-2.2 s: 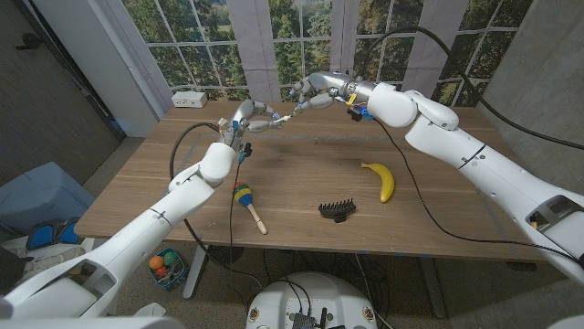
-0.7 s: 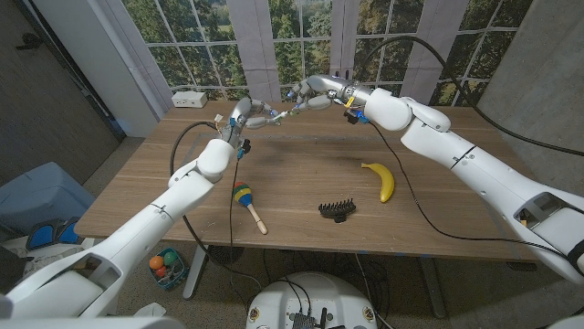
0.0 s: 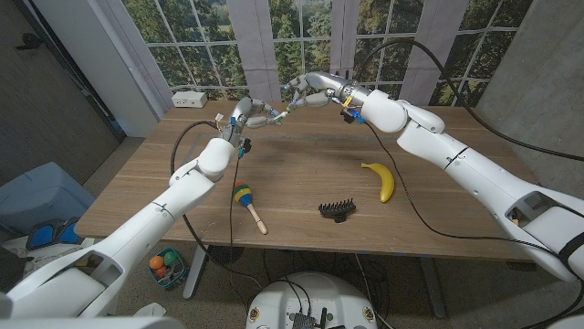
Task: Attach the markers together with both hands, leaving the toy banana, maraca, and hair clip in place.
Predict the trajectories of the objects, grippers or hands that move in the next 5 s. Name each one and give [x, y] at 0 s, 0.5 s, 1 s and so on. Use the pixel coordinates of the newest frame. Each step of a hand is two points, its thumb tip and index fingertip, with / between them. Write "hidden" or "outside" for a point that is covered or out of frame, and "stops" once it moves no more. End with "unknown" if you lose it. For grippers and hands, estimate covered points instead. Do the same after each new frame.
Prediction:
green marker cap: [291, 106] [293, 111] [296, 108] [294, 106] [294, 105] [296, 101] [298, 98] [301, 100] [299, 101] [297, 102] [296, 105]
right robot hand: [290, 107]/[295, 99] [291, 112]/[297, 103] [294, 109]/[300, 100] [293, 106]/[299, 98] [293, 106]/[298, 99] [295, 102]/[300, 94] [297, 98]/[304, 90] [300, 100]/[306, 92] [299, 100]/[304, 93] stops

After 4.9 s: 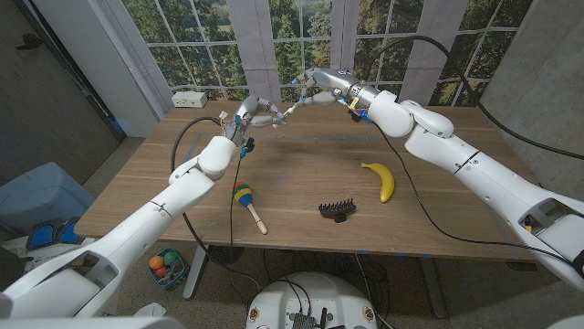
green marker cap: [297, 105] [295, 106] [294, 107] [293, 107] [292, 104] [290, 101] [289, 98] [290, 95] [293, 94] [297, 96] [301, 100]
left robot hand: [285, 122]/[283, 116] [284, 122]/[282, 116] [284, 122]/[282, 116] [284, 122]/[281, 116] [284, 121]/[281, 114] [285, 120]/[282, 113] [287, 119]/[284, 113] [290, 118]/[286, 111] [293, 117]/[288, 111] [296, 118]/[293, 111] [298, 120]/[295, 113]
right robot hand: [298, 103]/[303, 96] [296, 106]/[298, 98] [294, 108]/[293, 101] [294, 109]/[288, 93] [296, 109]/[292, 89] [299, 105]/[298, 88] [303, 98]/[304, 88] [308, 99]/[308, 87] [312, 102]/[312, 86] [312, 109]/[312, 87] [305, 107]/[307, 85]

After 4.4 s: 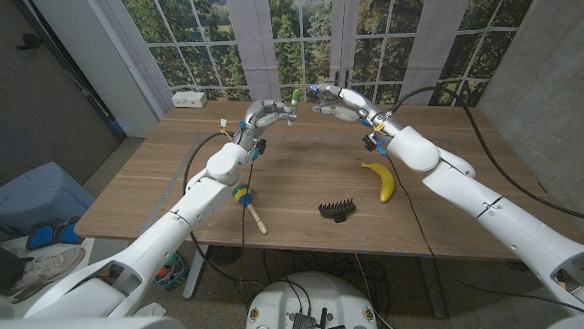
green and white marker: [293, 110] [295, 112] [298, 115] [300, 119] [300, 122] [299, 122] [298, 122] [297, 121] [295, 118] [293, 115] [292, 114]
green marker cap: [296, 95] [300, 99] [305, 103] [307, 109] [307, 114] hidden hidden hidden hidden hidden [299, 106]
left robot hand: [296, 117]/[292, 111] [298, 120]/[295, 113] [300, 123]/[298, 115] [302, 125]/[300, 117] [304, 127]/[301, 118] [303, 124]/[300, 116] [302, 122]/[299, 115] [301, 119]/[297, 113] stops
right robot hand: [313, 109]/[313, 88] [306, 108]/[308, 85] [299, 107]/[303, 83] [291, 104]/[296, 82] [284, 101]/[288, 83] [283, 101]/[287, 85] [281, 101]/[286, 86] [282, 101]/[287, 86] [283, 103]/[287, 87] [284, 106]/[287, 88] [288, 104]/[291, 85]

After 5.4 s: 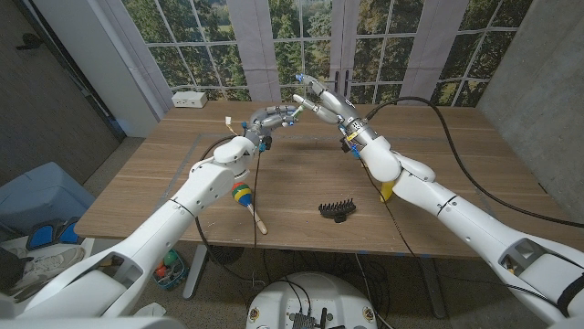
green and white marker: [293, 116] [296, 119] [297, 123] [291, 130] [287, 137] [282, 145] [280, 150] [278, 154] [276, 158] stops
green marker cap: [299, 109] [304, 115] [306, 122] [300, 131] [296, 138] [290, 146] [288, 149] stops
left robot hand: [296, 120]/[297, 109] [294, 123]/[296, 112] [291, 127]/[294, 117] [284, 134]/[288, 124] [279, 140]/[283, 131] [275, 147]/[278, 138] [273, 153]/[276, 144] [272, 158]/[276, 149] [271, 160]/[275, 150] [271, 144]/[266, 135] [270, 129]/[256, 120]
right robot hand: [294, 97]/[298, 77] [304, 91]/[308, 74] [315, 89]/[317, 73] [330, 97]/[327, 78] [337, 102]/[334, 82] [338, 103]/[336, 84] [339, 104]/[338, 85] [340, 104]/[339, 85] [342, 105]/[341, 86] [344, 107]/[345, 89] [347, 109]/[349, 91]

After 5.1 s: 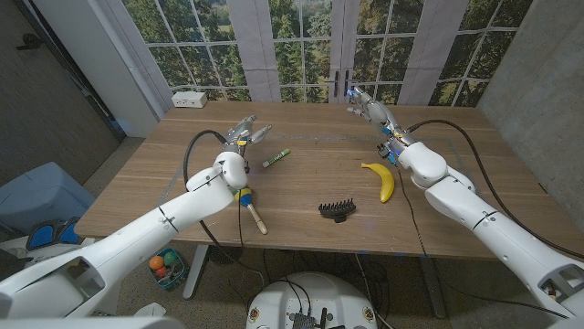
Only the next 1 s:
left robot hand: [270, 126]/[255, 117] [265, 117]/[255, 110] [266, 111]/[265, 95]
right robot hand: [348, 110]/[349, 91] [354, 111]/[357, 96] [363, 113]/[370, 98]

